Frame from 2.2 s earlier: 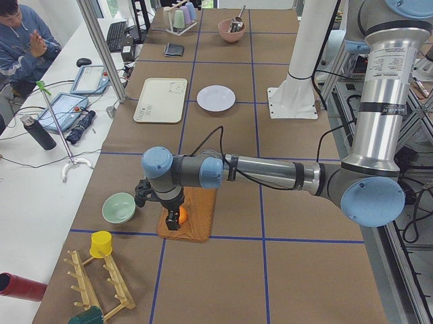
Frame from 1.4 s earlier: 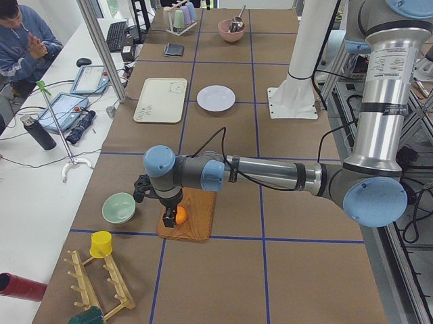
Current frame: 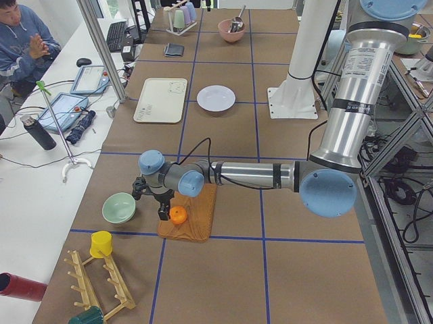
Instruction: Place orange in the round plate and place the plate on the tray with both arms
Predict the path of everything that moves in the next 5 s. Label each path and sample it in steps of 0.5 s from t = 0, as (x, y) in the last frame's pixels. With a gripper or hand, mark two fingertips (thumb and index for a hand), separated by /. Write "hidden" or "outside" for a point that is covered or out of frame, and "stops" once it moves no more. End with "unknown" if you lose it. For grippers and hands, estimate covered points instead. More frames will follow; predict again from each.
orange: (178, 215) (178, 215) (178, 215) (179, 214) (179, 214) (181, 205) (186, 170) (191, 134) (198, 104) (214, 97) (216, 96)
human hand on the left: (31, 38)/(37, 34) (30, 37)/(34, 33) (30, 38)/(34, 35) (35, 43)/(40, 43) (40, 49)/(46, 52) (43, 52)/(49, 56) (37, 48)/(43, 50) (32, 44)/(38, 44) (26, 41)/(32, 38) (19, 37)/(24, 34) (18, 38)/(23, 35)
human hand on the right: (36, 38)/(41, 38) (34, 37)/(37, 34) (33, 37)/(35, 33) (36, 42)/(36, 41) (38, 47)/(36, 48) (39, 50)/(36, 53) (37, 48)/(36, 49) (34, 45)/(35, 45) (31, 43)/(34, 41) (26, 40)/(29, 38) (24, 40)/(22, 36)
robot's left gripper: (168, 218)/(172, 199) (169, 225)/(174, 207) (169, 225)/(174, 207) (171, 225)/(174, 207) (173, 224)/(176, 206) (175, 216)/(176, 202) (176, 173)/(174, 160) (188, 127)/(184, 117) (204, 104)/(200, 96) (217, 101)/(213, 93) (217, 101)/(213, 94)
robot's right gripper: (209, 11)/(207, 6) (208, 12)/(207, 7) (209, 12)/(207, 7) (209, 12)/(207, 7) (209, 12)/(207, 7) (208, 11)/(206, 6) (205, 18)/(204, 13) (201, 32)/(202, 28) (206, 53)/(208, 49) (215, 65)/(216, 60) (218, 69)/(219, 64)

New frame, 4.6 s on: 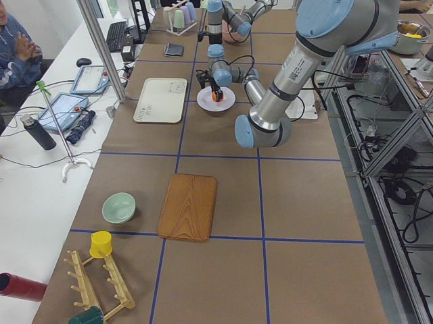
orange: (217, 96) (216, 96) (216, 96) (215, 97) (215, 97) (215, 97) (215, 97) (215, 97) (214, 98) (209, 96) (193, 92)
round white plate: (216, 99) (216, 99) (216, 99) (216, 99) (216, 99) (216, 99) (216, 99) (216, 99) (215, 99) (210, 97) (196, 91)
human hand on the left: (18, 36)/(22, 33) (19, 38)/(23, 35) (17, 38)/(22, 36) (15, 37)/(21, 35) (21, 41)/(28, 38) (28, 44)/(35, 41) (28, 43)/(33, 39) (20, 39)/(24, 34) (14, 38)/(19, 33) (12, 38)/(18, 33) (17, 38)/(23, 34)
human hand on the right: (25, 40)/(28, 38) (23, 40)/(20, 35) (22, 39)/(21, 36) (22, 39)/(25, 38) (27, 42)/(31, 40) (33, 45)/(36, 43) (34, 45)/(37, 43) (28, 44)/(33, 44) (21, 40)/(26, 39) (19, 38)/(22, 35) (23, 38)/(27, 35)
robot's left gripper: (218, 101)/(214, 93) (217, 101)/(213, 94) (216, 102)/(211, 91) (209, 100)/(204, 88) (199, 96)/(193, 84) (196, 95)/(189, 82) stops
robot's right gripper: (216, 66)/(217, 61) (218, 70)/(220, 64) (217, 76)/(221, 73) (216, 80)/(222, 81) (216, 74)/(222, 79) (219, 75)/(224, 83) (219, 80)/(224, 86) (217, 83)/(222, 89) (217, 85)/(221, 90) (218, 87)/(219, 88) (210, 79)/(211, 79)

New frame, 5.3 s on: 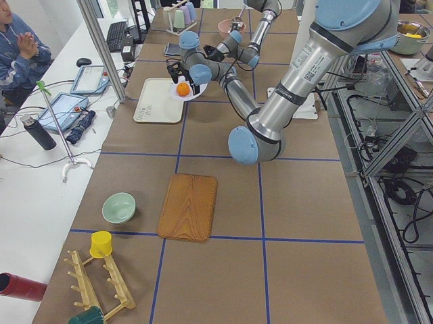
orange: (183, 89) (167, 94) (156, 97) stops
round white plate: (188, 87) (172, 92) (161, 96) stops
human hand on the left: (20, 38)/(26, 34) (17, 37)/(22, 31) (15, 36)/(21, 30) (17, 36)/(23, 32) (26, 42)/(35, 40) (37, 48)/(47, 49) (38, 53)/(47, 55) (39, 65)/(46, 69) (35, 62)/(43, 65) (31, 58)/(39, 61) (24, 48)/(30, 43)
human hand on the right: (26, 38)/(30, 35) (24, 36)/(29, 32) (23, 35)/(28, 31) (24, 36)/(28, 33) (30, 40)/(38, 38) (38, 45)/(48, 43) (39, 50)/(45, 52) (43, 61)/(45, 67) (45, 62)/(47, 67) (45, 62)/(47, 67) (29, 51)/(28, 49)
robot's left gripper: (194, 95)/(188, 81) (198, 98)/(191, 85) (200, 100)/(193, 86) (200, 99)/(193, 85) (199, 101)/(192, 87) (189, 123)/(186, 107) (175, 161)/(179, 144) (171, 196)/(181, 178) (173, 221)/(185, 201) (183, 228)/(191, 206) (186, 226)/(192, 204)
robot's right gripper: (198, 76)/(199, 76) (176, 81)/(176, 81) (171, 87)/(172, 88) (176, 78)/(182, 83) (187, 64)/(196, 72) (184, 52)/(193, 57) (184, 34)/(188, 32) (194, 20)/(193, 15) (200, 11)/(197, 6) (206, 11)/(203, 6) (206, 10)/(204, 5)

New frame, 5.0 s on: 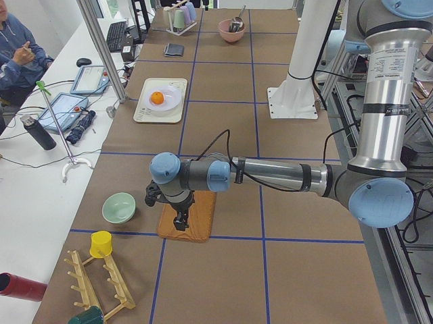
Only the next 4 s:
human hand on the right: (28, 51)/(26, 47) (28, 50)/(26, 47) (27, 49)/(24, 46) (25, 47)/(19, 42) (24, 47)/(17, 42) (24, 48)/(16, 43) (24, 48)/(17, 46) (23, 47)/(15, 43) (22, 46)/(14, 40)

